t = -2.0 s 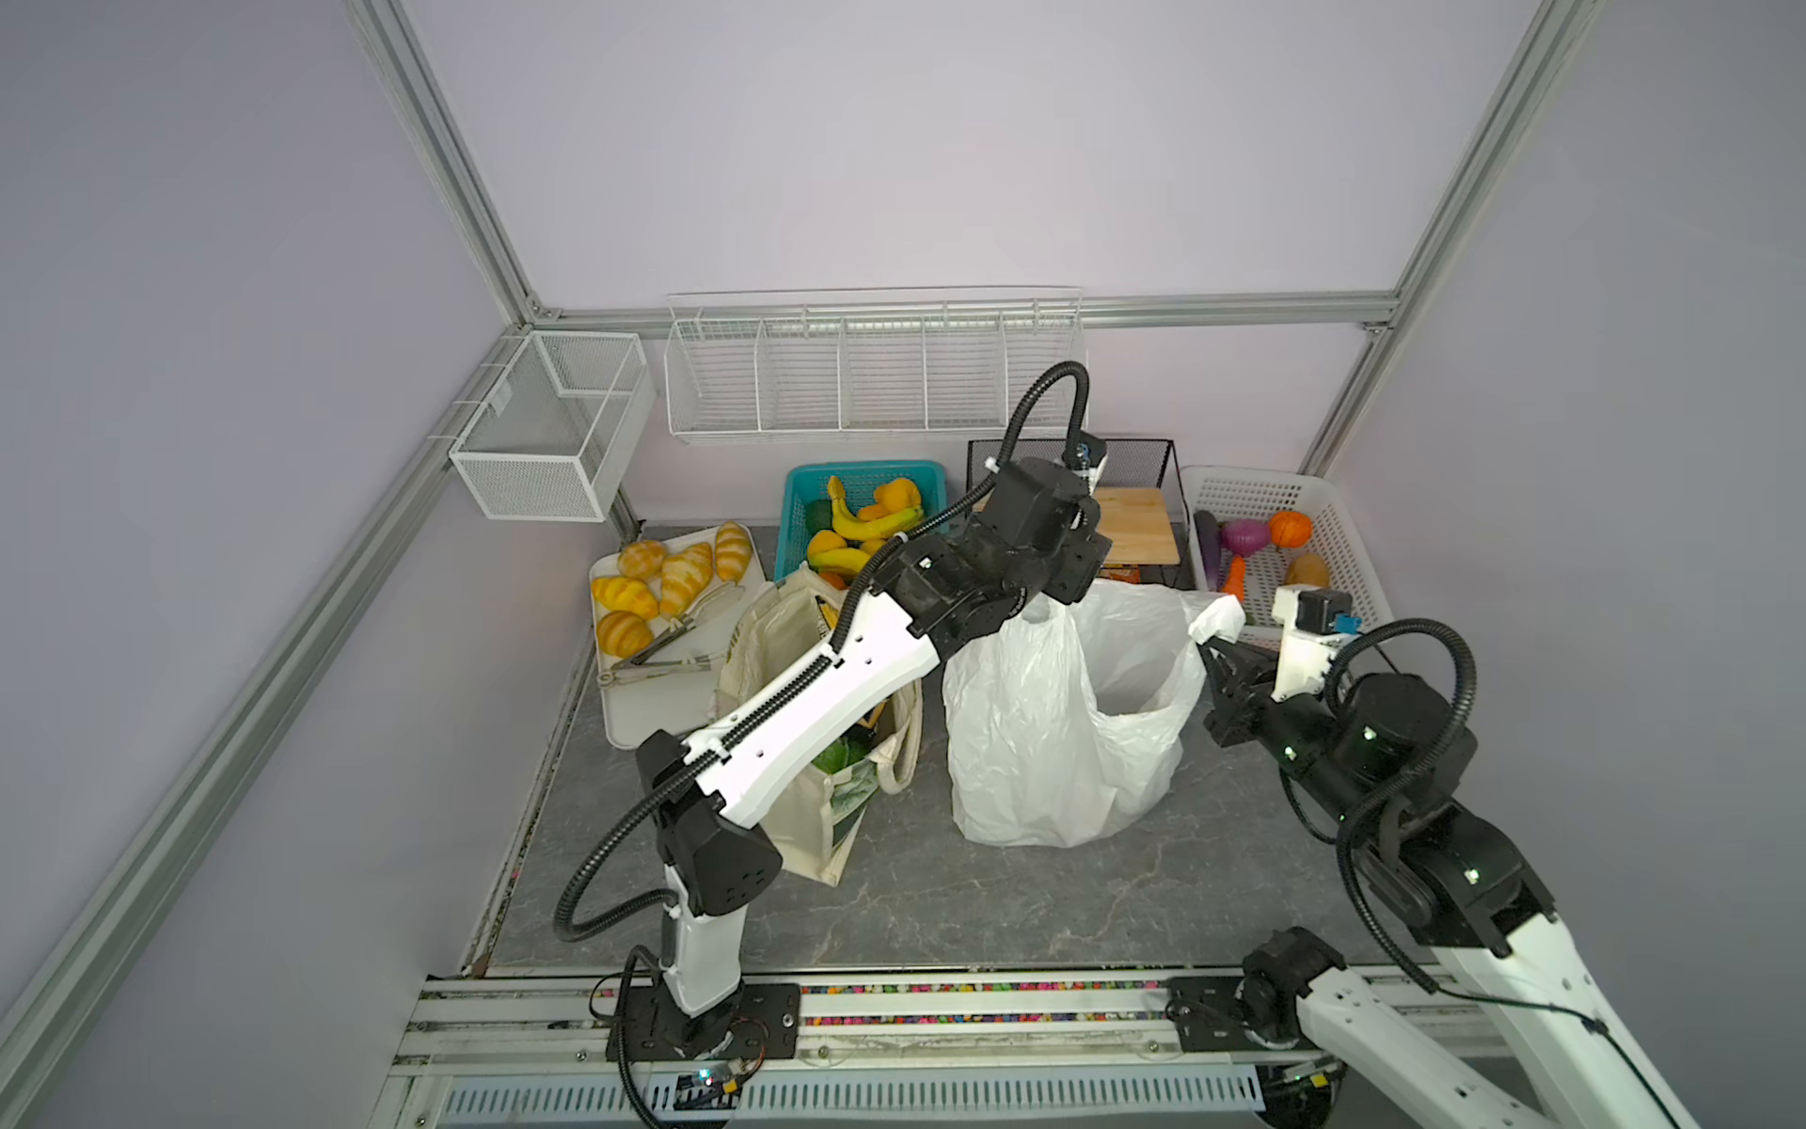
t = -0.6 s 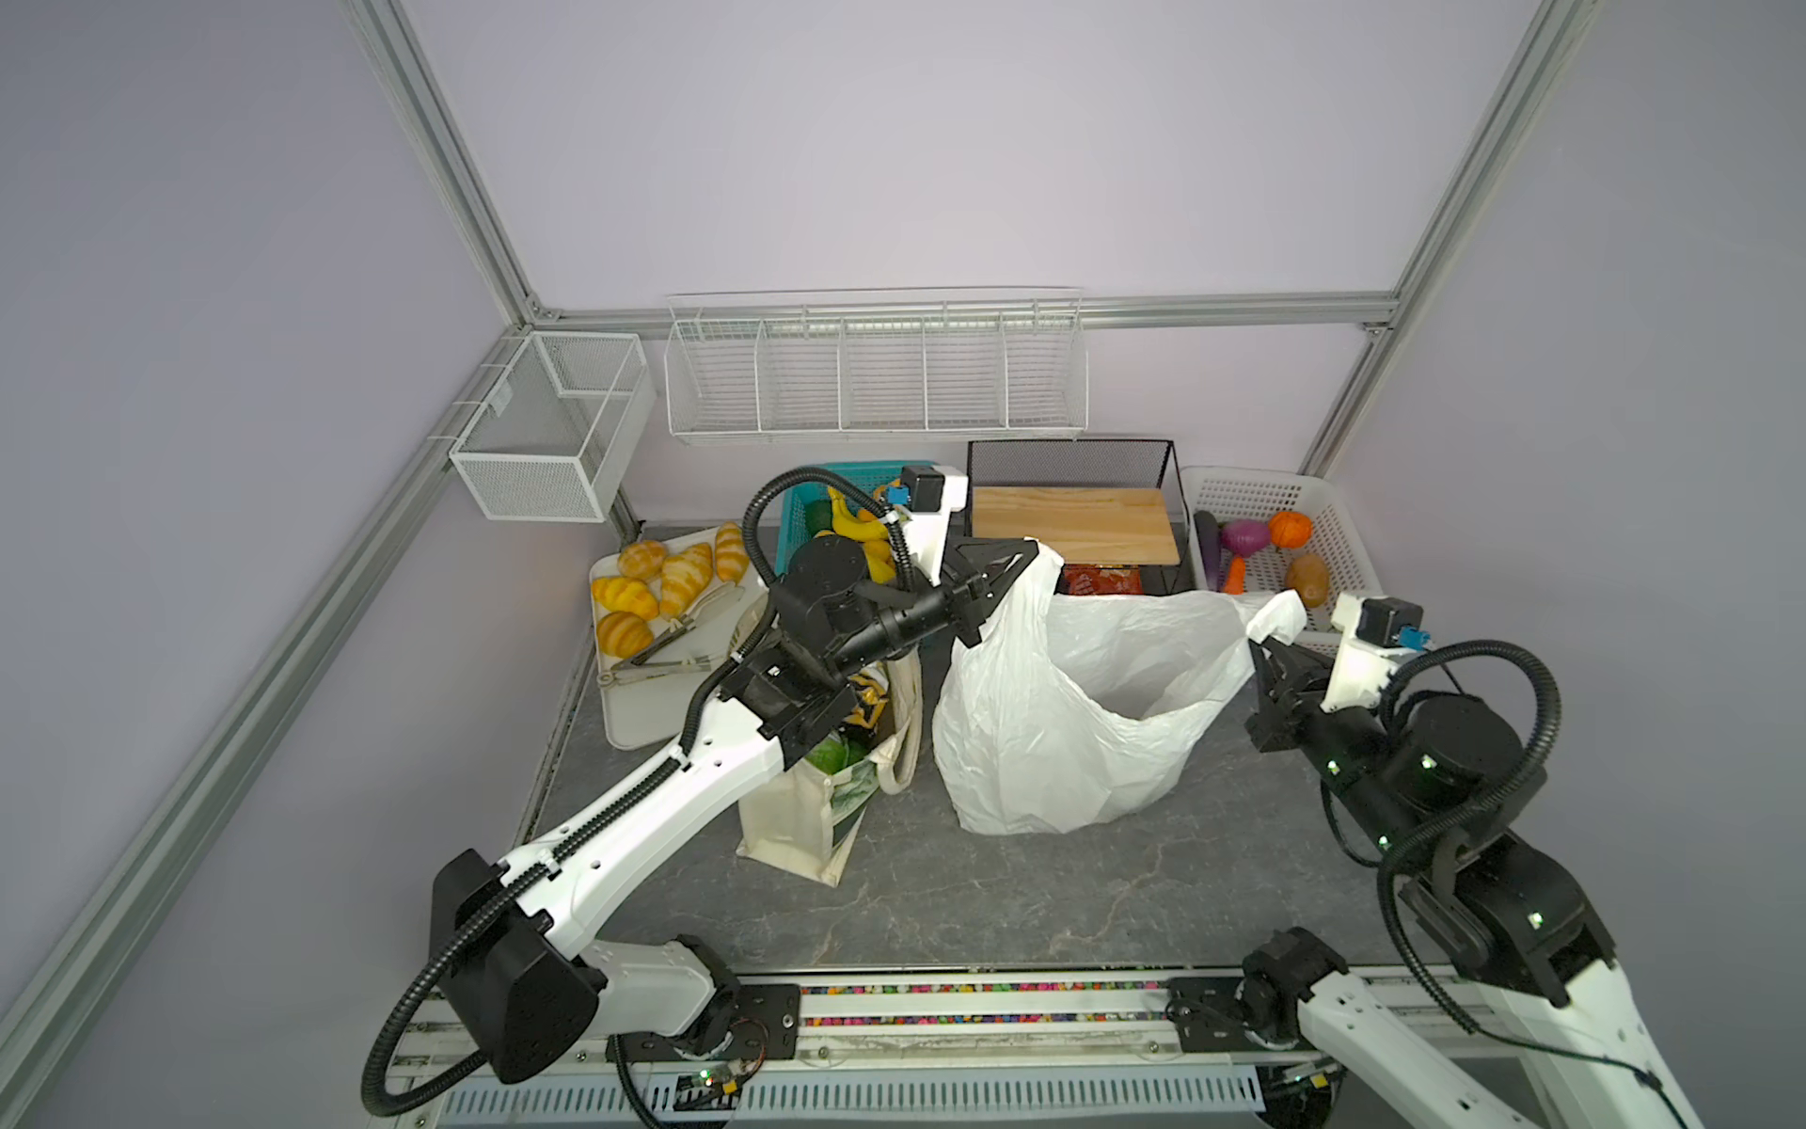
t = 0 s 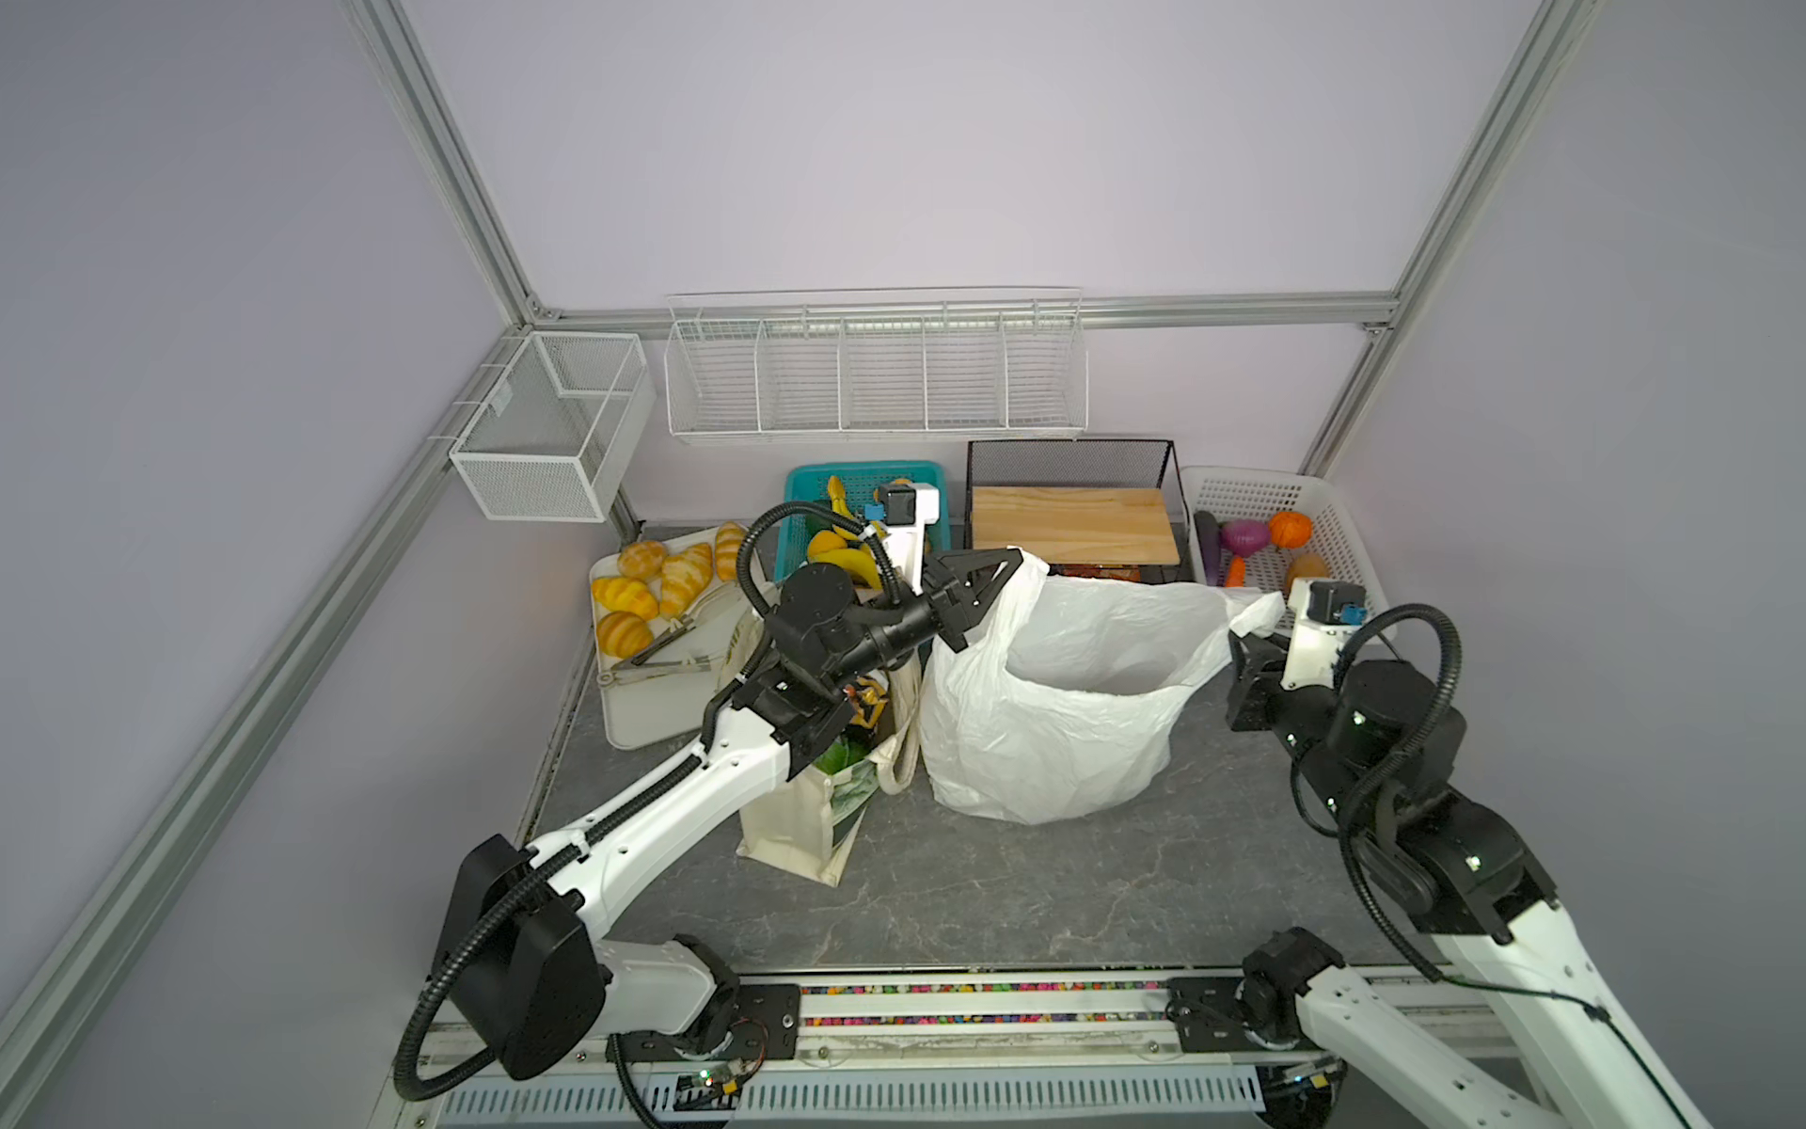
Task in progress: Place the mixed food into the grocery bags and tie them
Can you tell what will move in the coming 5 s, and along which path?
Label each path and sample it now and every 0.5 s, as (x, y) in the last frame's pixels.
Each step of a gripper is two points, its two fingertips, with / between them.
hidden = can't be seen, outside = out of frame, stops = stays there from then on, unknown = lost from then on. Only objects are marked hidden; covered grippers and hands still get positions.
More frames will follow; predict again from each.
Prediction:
white plastic bag: (1070, 689) (1063, 689) (1055, 689) (1049, 689) (1033, 690) stops
left gripper: (1019, 550)/(1019, 559) (999, 543)/(999, 551) (985, 542)/(985, 551) (976, 539)/(976, 548) (970, 545)/(970, 553) (978, 554)/(978, 562) (1016, 556)/(1016, 564) (1017, 551)/(1017, 560) (1012, 549)/(1012, 557) stops
right gripper: (1230, 632)/(1242, 632) (1196, 579)/(1206, 579) (1095, 598)/(1121, 568) (974, 647)/(1018, 575) (978, 633)/(1015, 574) (992, 644)/(1029, 594) (998, 644)/(1037, 600) (1001, 653)/(1036, 616) (967, 650)/(1020, 604) (934, 635)/(995, 588) (951, 634)/(997, 597)

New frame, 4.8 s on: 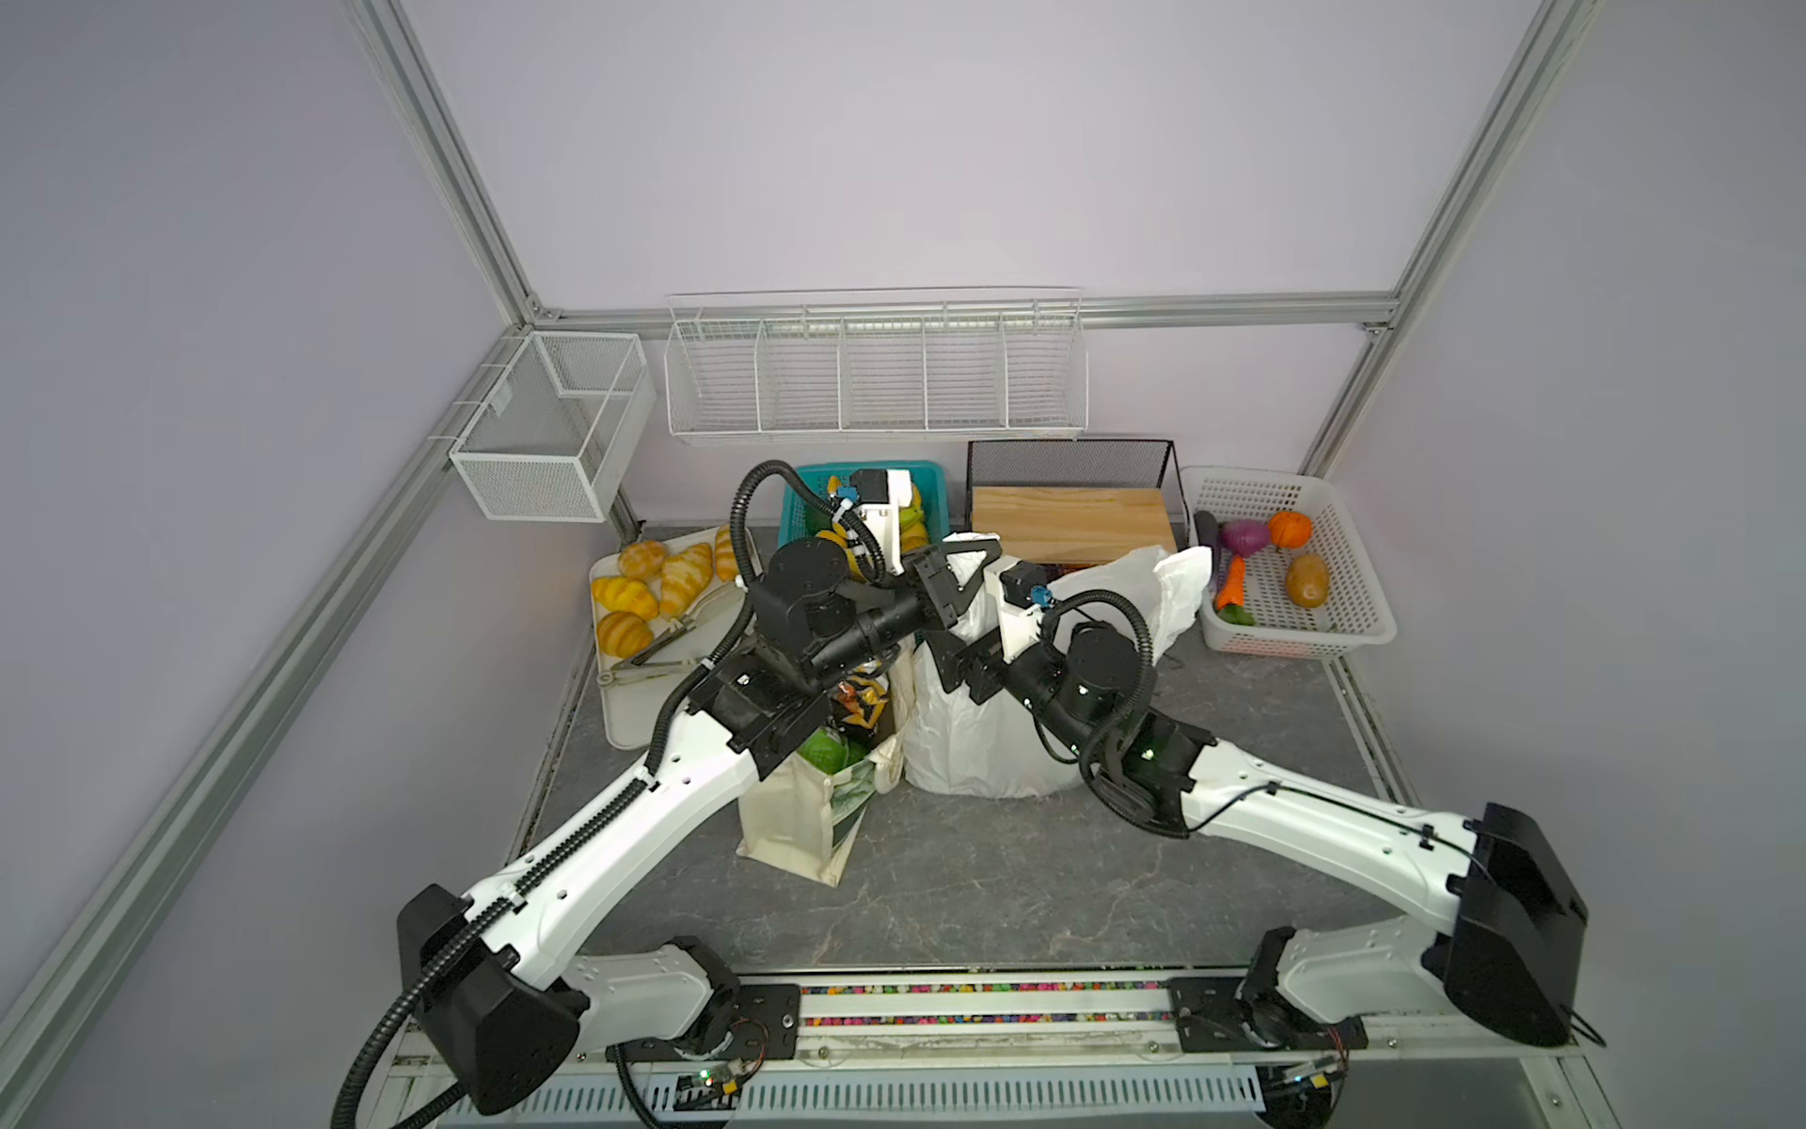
left gripper: (996, 542)/(996, 550) (1001, 552)/(1001, 561) (1003, 557)/(1003, 565) (995, 552)/(995, 561) (986, 549)/(986, 558) (985, 546)/(985, 554) (980, 543)/(980, 552) (972, 538)/(972, 546) (959, 532)/(959, 540) (954, 531)/(954, 539) (922, 537)/(927, 548)
right gripper: (928, 629)/(982, 584) (976, 640)/(1014, 611) (991, 658)/(1028, 630) (959, 675)/(1009, 628) (957, 670)/(1004, 626) (945, 669)/(1004, 620) (943, 668)/(1000, 621) (952, 651)/(1003, 599) (979, 666)/(1038, 610) (1037, 656)/(1079, 624) (1070, 616)/(1095, 613)

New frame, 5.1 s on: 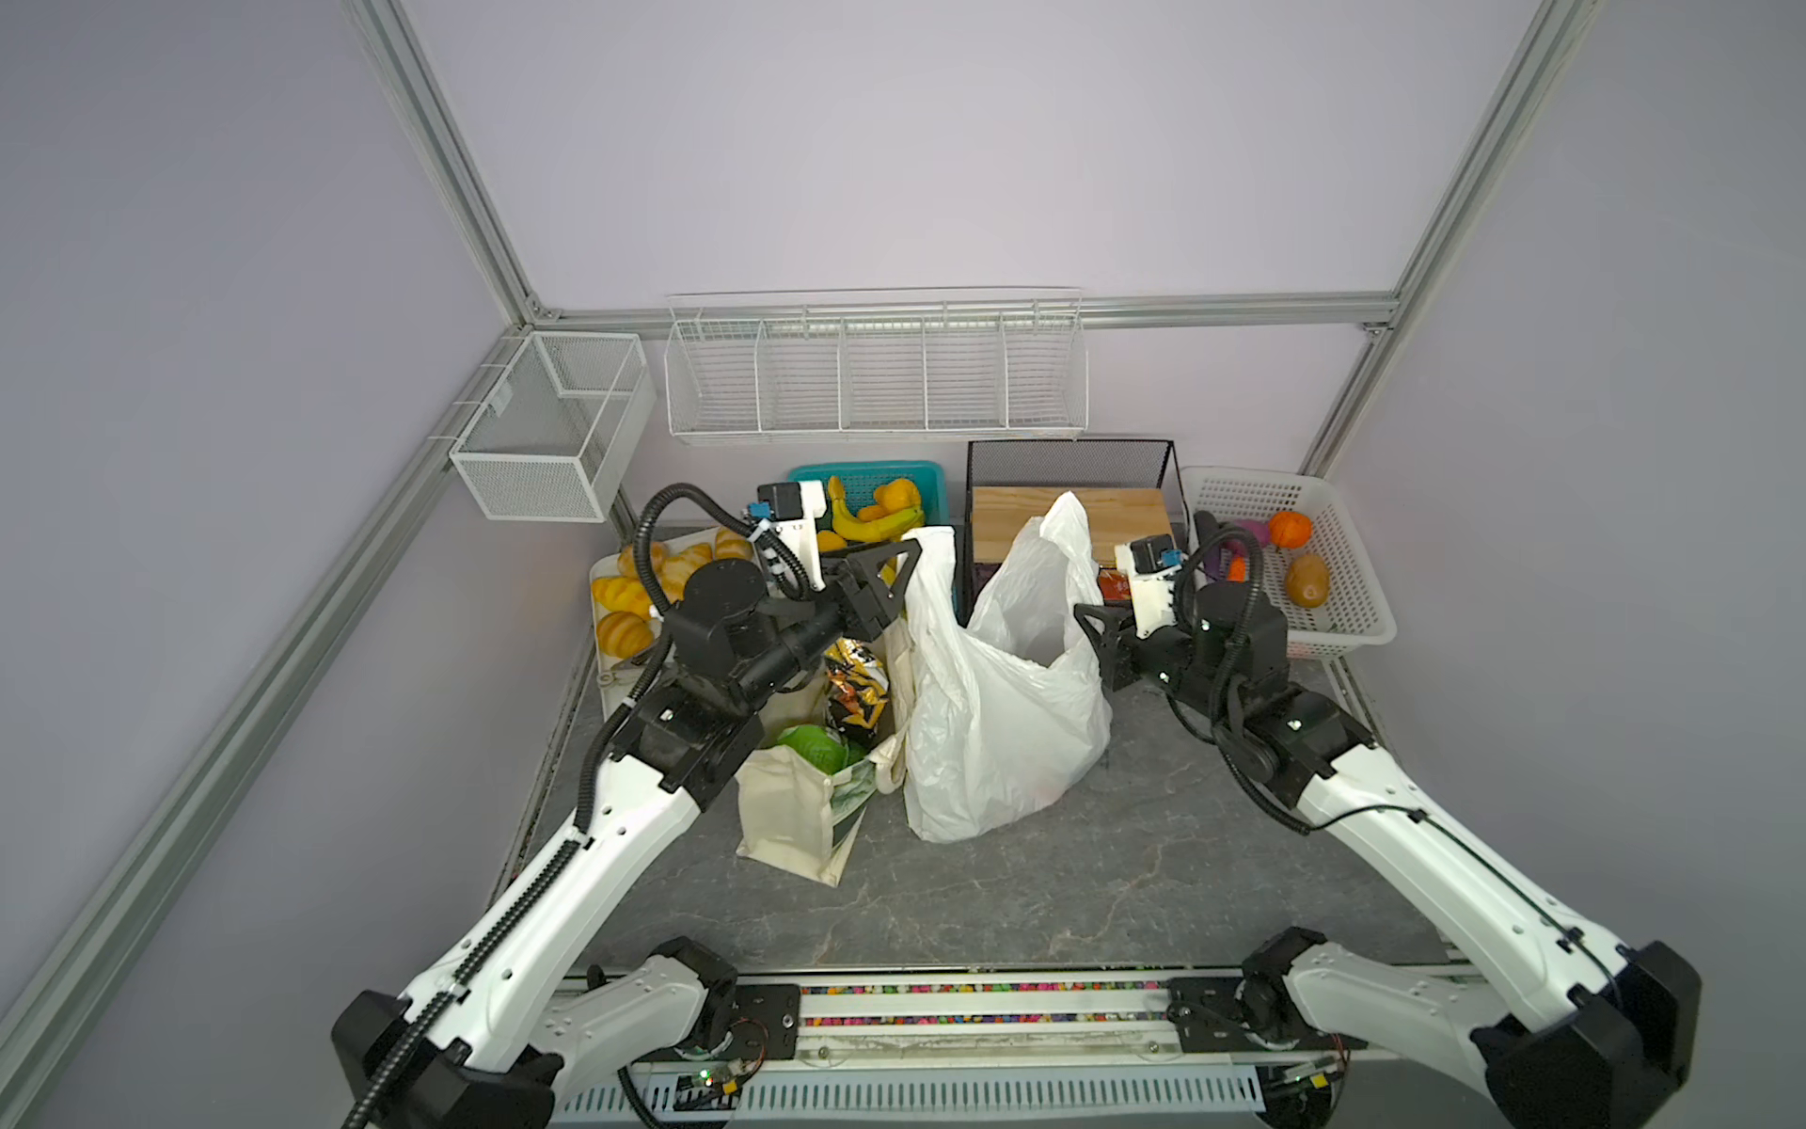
left gripper: (914, 539)/(920, 550) (1030, 485)/(1053, 488) (1102, 530)/(1091, 564) (1077, 553)/(1080, 564) (1086, 567)/(1087, 579) (1095, 596)/(1095, 604) (1099, 603)/(1099, 612) (1105, 599)/(1105, 608) (1108, 594)/(1108, 602) (1101, 584)/(1101, 593) (1089, 579)/(1089, 587)
right gripper: (1075, 607)/(1098, 610) (1078, 604)/(1098, 607) (1079, 606)/(1098, 609) (1082, 608)/(1101, 609) (1086, 627)/(1118, 620) (1081, 635)/(1129, 576) (1060, 668)/(1119, 616) (1044, 653)/(1097, 598) (1045, 628)/(1083, 575) (1061, 632)/(1095, 612) (1064, 612)/(1095, 596)

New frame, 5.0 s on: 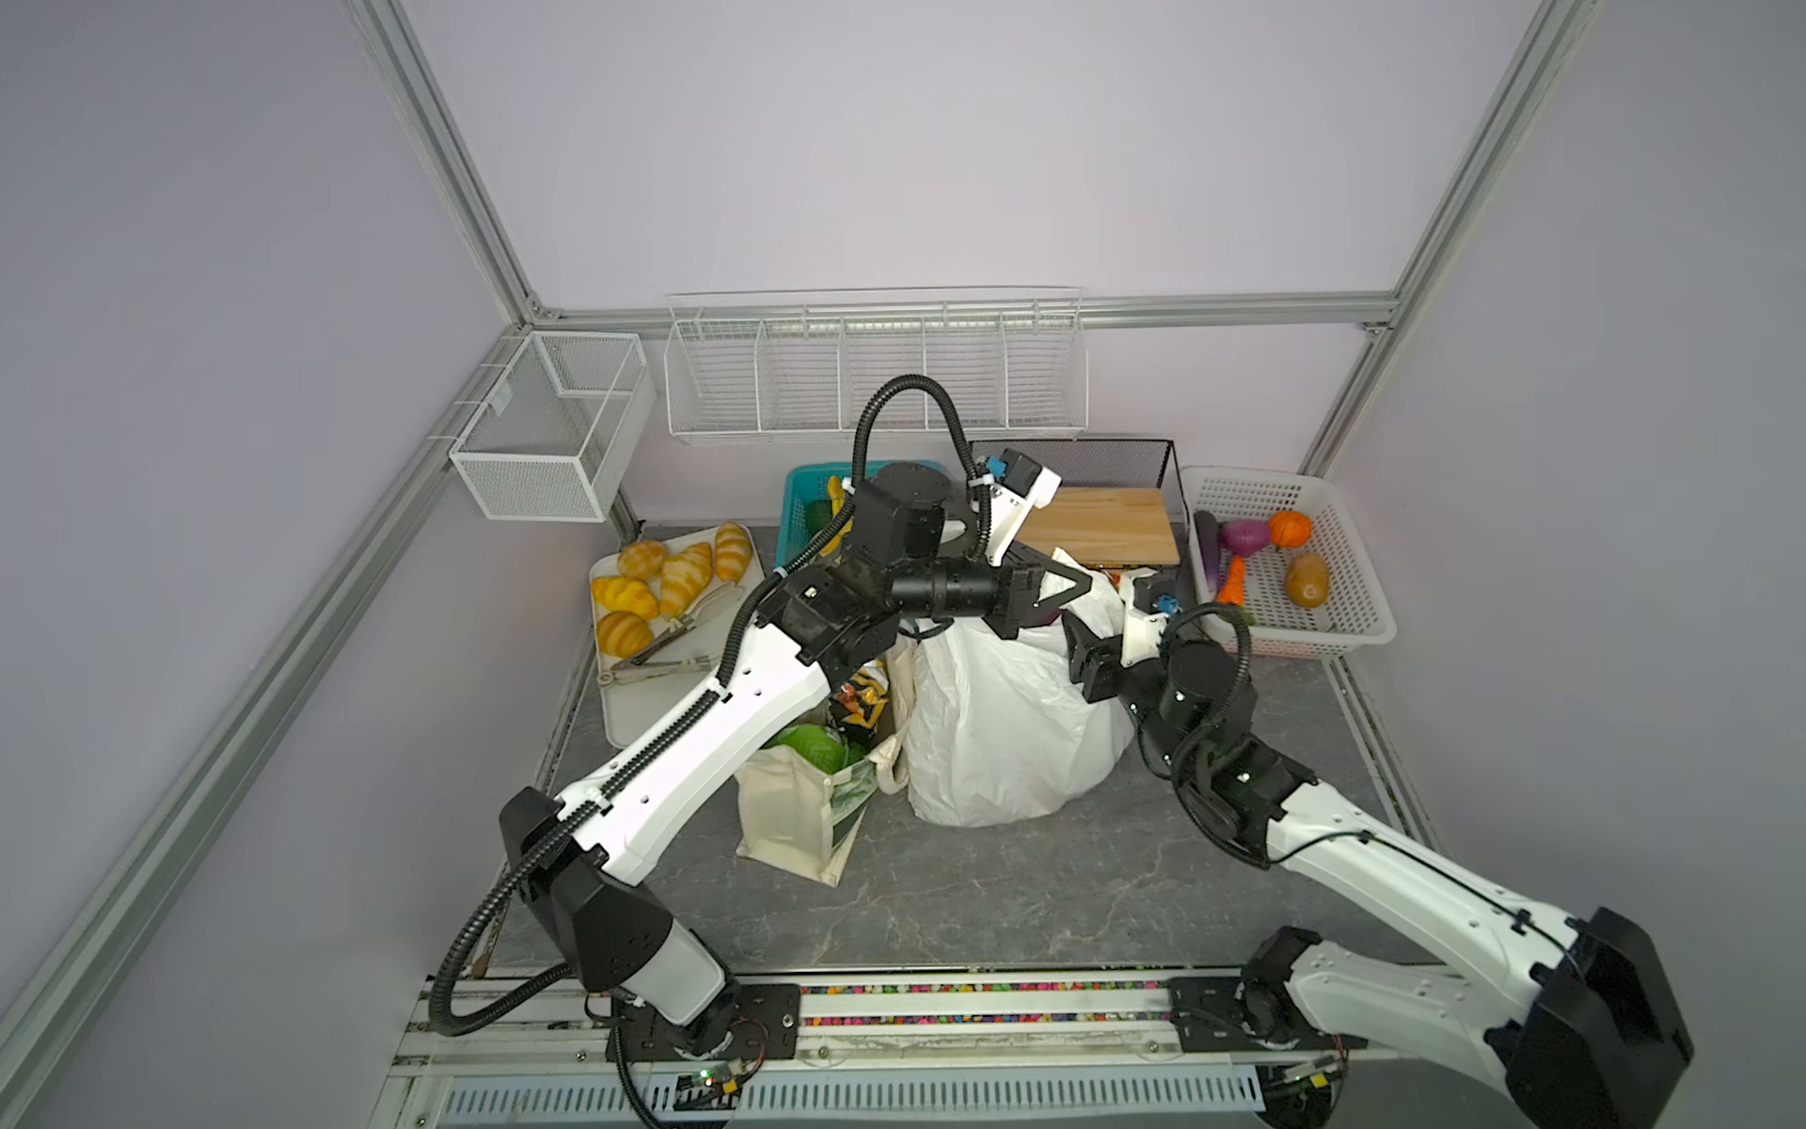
left gripper: (1089, 579)/(1089, 587) (1072, 573)/(1072, 581) (1072, 573)/(1072, 581) (1080, 570)/(1080, 579) (1081, 573)/(1081, 584) (1081, 573)/(1071, 596) (973, 571)/(960, 614) (971, 577)/(968, 596) (984, 571)/(984, 581) (1008, 579)/(1006, 588) (1043, 597)/(1038, 608)
right gripper: (1064, 612)/(1095, 596) (1055, 644)/(1101, 618) (1066, 636)/(1119, 584) (1072, 630)/(1098, 564) (1075, 607)/(1092, 567) (1082, 594)/(1099, 575) (1095, 586)/(1103, 578) (1098, 582)/(1103, 576) (1100, 574)/(1103, 566) (1102, 579)/(1108, 565) (1106, 593)/(1116, 572)

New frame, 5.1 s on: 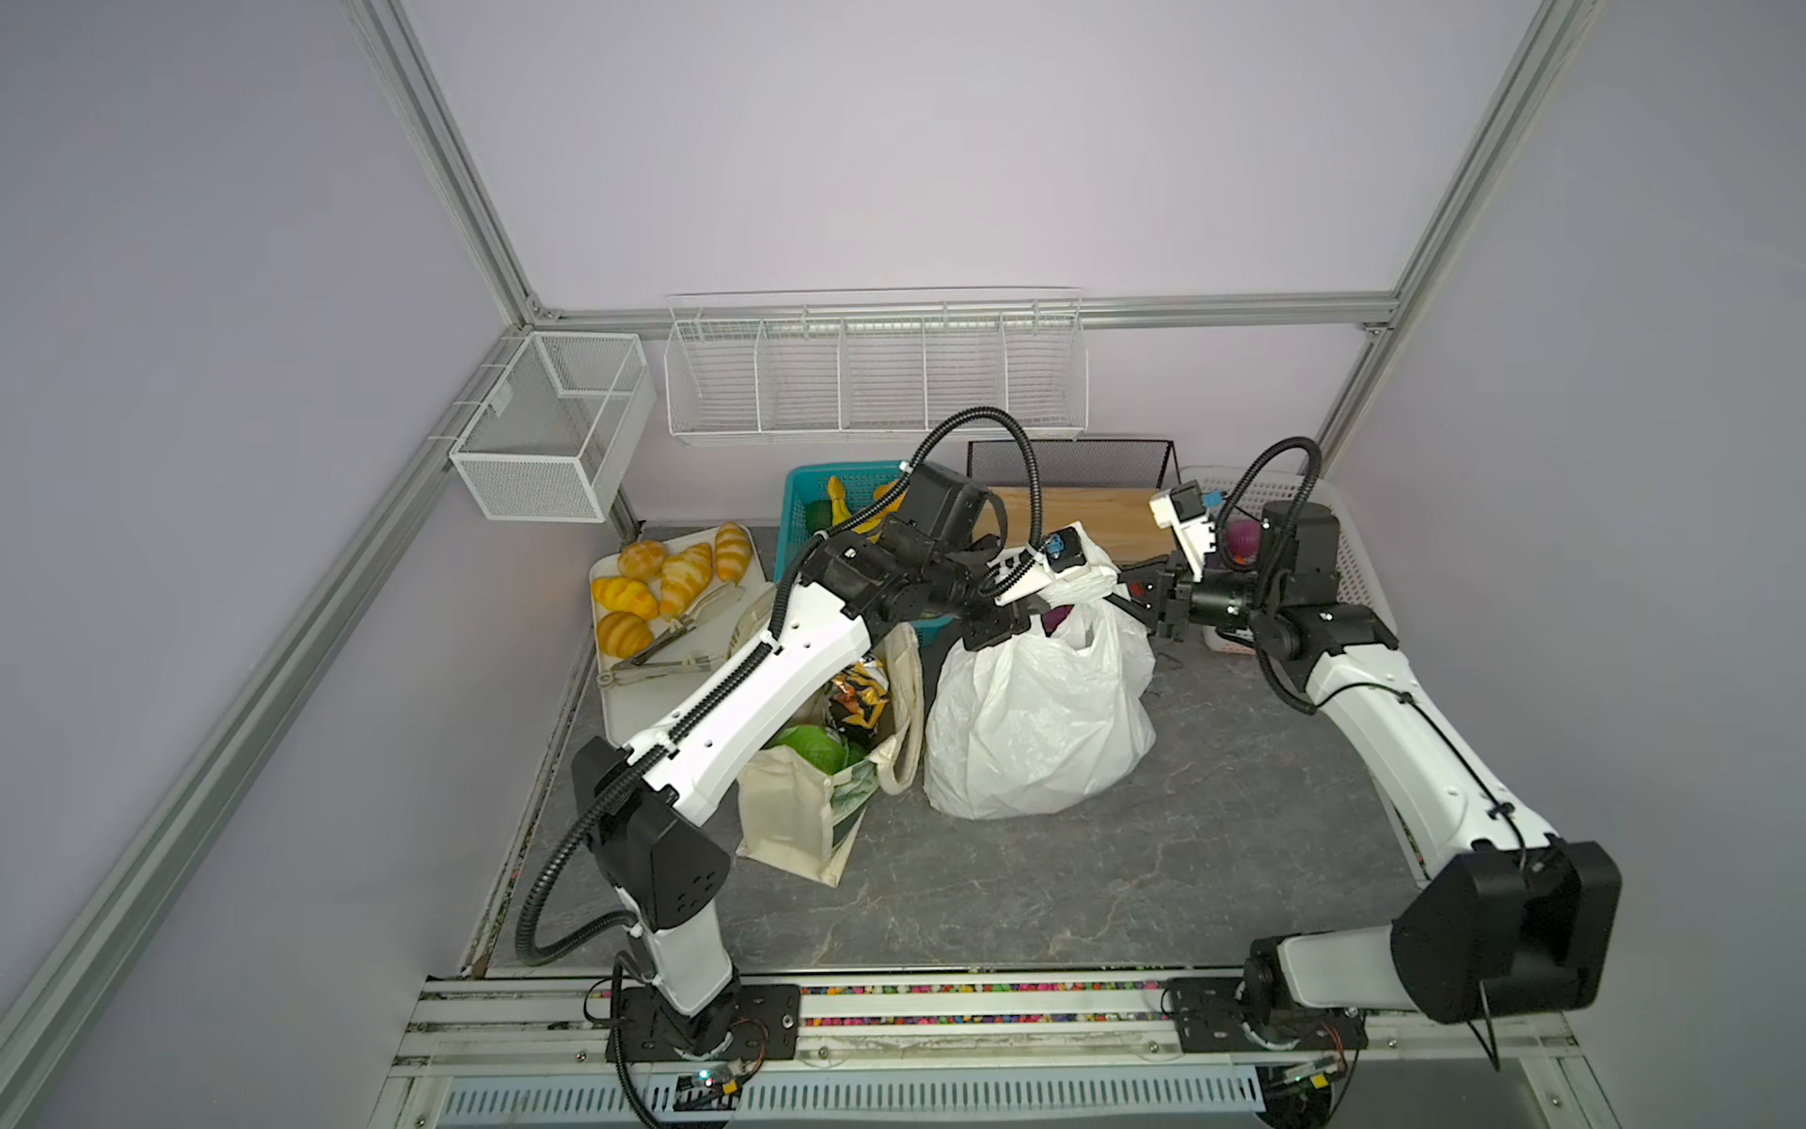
left gripper: (1050, 601)/(1044, 612) (1050, 601)/(1044, 612) (1055, 599)/(1049, 610) (1061, 598)/(1058, 610) (1066, 591)/(1063, 603) (1064, 592)/(1062, 603) (1064, 593)/(1061, 604) (1064, 593)/(1061, 604) (1055, 567)/(1064, 612) (1063, 556)/(1047, 577) (1075, 533)/(1075, 542)

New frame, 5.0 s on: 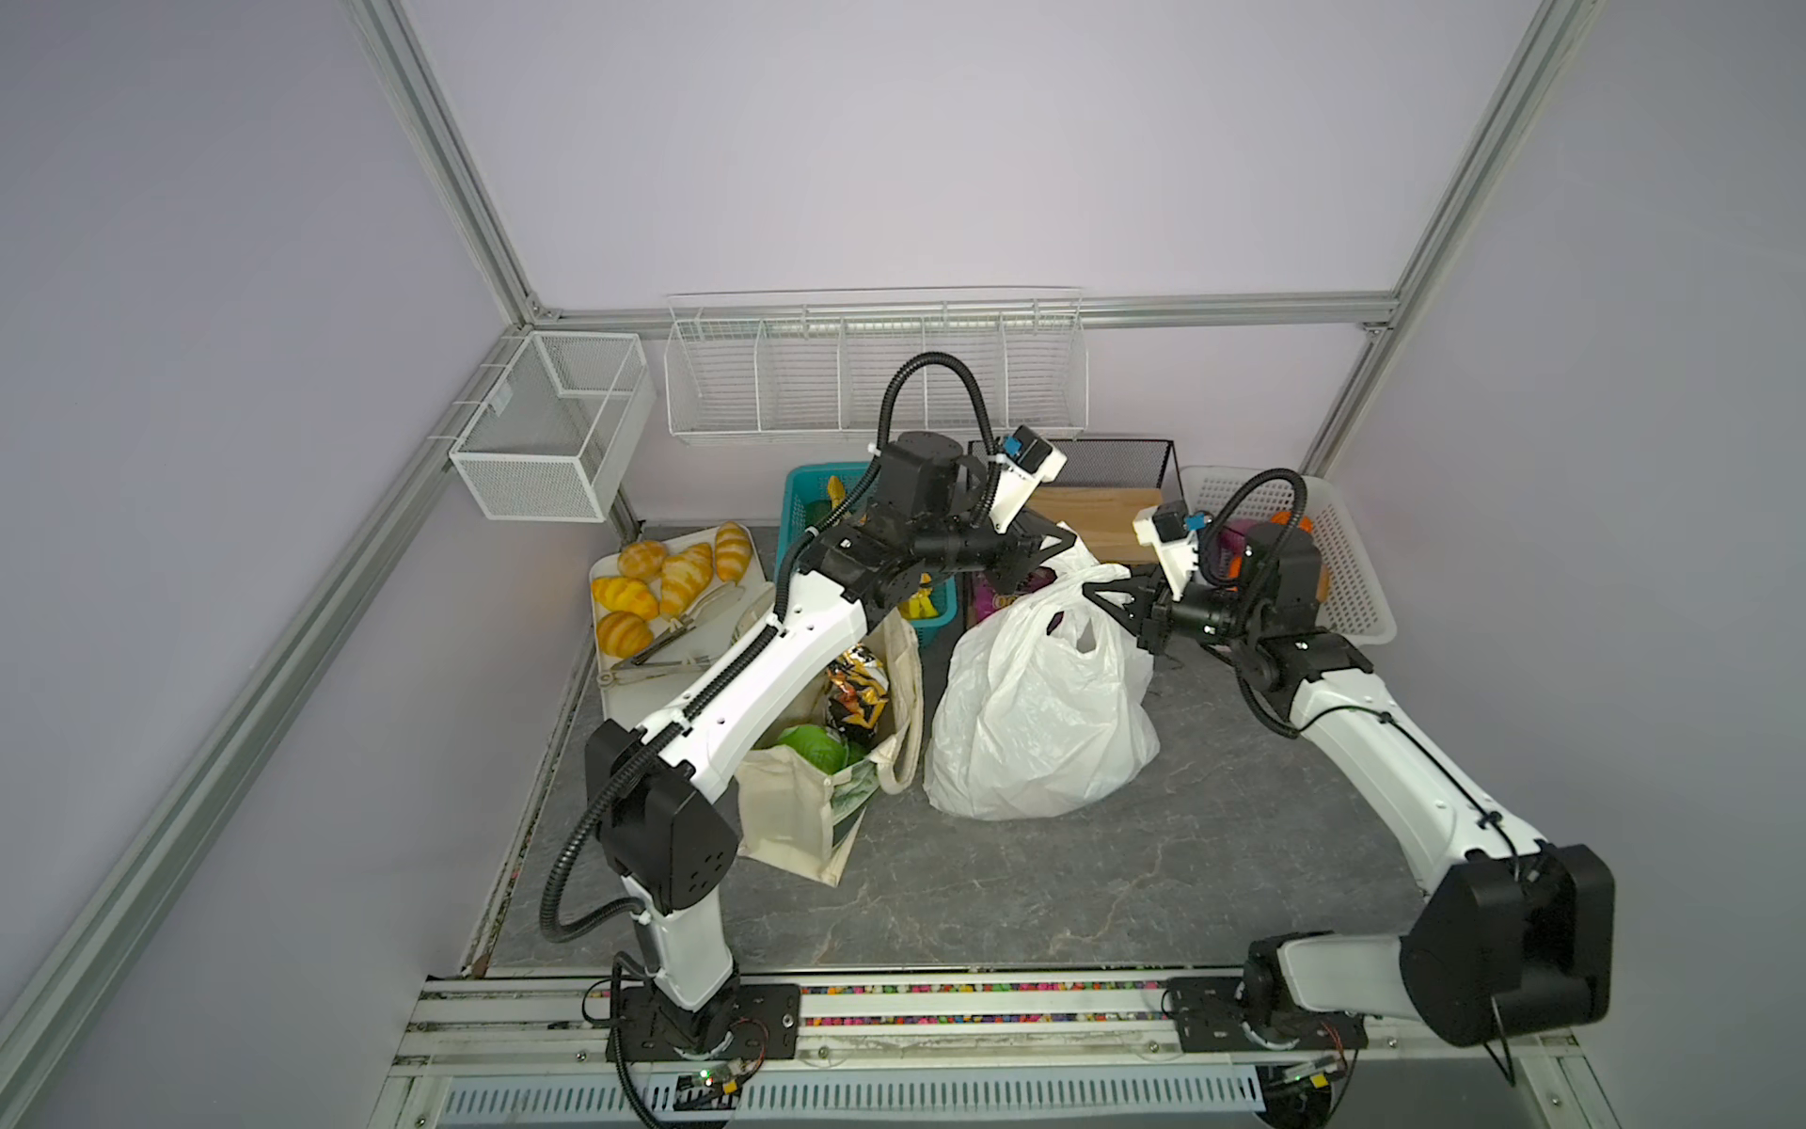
left gripper: (1075, 533)/(1075, 542) (1075, 565)/(1072, 574) (1075, 596)/(1069, 607) (1075, 618)/(1067, 629) (1076, 621)/(1068, 629) (1077, 623)/(1073, 634) (1073, 627)/(1081, 647) (1070, 632)/(1089, 660) (1046, 609)/(1050, 621) (1060, 636)/(1063, 647) (1058, 638)/(1061, 646)
right gripper: (1084, 590)/(1086, 581) (1082, 594)/(1089, 584) (1081, 599)/(1091, 586) (1081, 604)/(1095, 587) (1085, 610)/(1094, 601) (1084, 615)/(1089, 608) (1084, 609)/(1088, 598) (1084, 602)/(1087, 588) (1081, 604)/(1086, 598) (1073, 620)/(1079, 614) (1067, 627)/(1072, 621)

